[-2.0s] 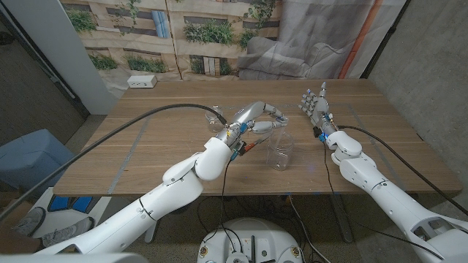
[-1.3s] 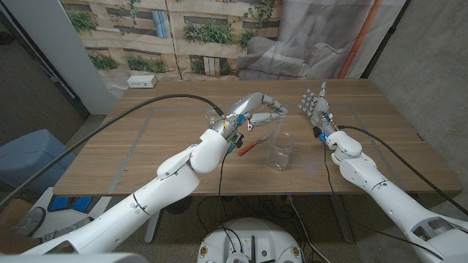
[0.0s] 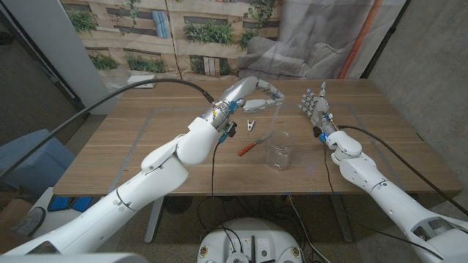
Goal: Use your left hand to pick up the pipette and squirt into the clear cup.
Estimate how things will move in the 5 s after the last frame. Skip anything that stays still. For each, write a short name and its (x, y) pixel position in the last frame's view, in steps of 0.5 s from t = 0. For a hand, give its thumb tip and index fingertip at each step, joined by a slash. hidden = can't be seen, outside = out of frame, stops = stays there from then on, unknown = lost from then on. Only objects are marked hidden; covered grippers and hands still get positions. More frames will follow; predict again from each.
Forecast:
clear plastic pipette: (276, 115) (268, 115) (260, 115) (252, 115) (249, 122) (246, 126) (244, 130) (246, 135) (247, 139) stops
left robot hand: (280, 102)/(283, 98) (270, 103)/(273, 99) (261, 105)/(264, 100) (251, 106)/(254, 101) (248, 112)/(251, 108) (246, 118)/(249, 113) (245, 123)/(247, 119) (246, 129)/(249, 124) (248, 133)/(250, 128) stops

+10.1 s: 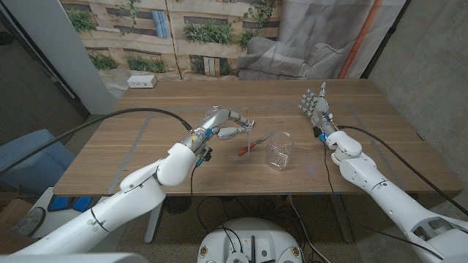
clear plastic pipette: (249, 142) (244, 140) (242, 137) (234, 138) (226, 140) (218, 142) (209, 144) (201, 156) (200, 167) (201, 171) (202, 173)
left robot hand: (249, 129)/(251, 126) (245, 129)/(246, 125) (241, 128)/(242, 124) (232, 130)/(234, 126) (224, 132)/(226, 128) (217, 130)/(220, 126) (211, 125)/(215, 121) (205, 121)/(208, 119) (197, 118)/(201, 114) (192, 114)/(194, 109) (188, 109)/(186, 103)

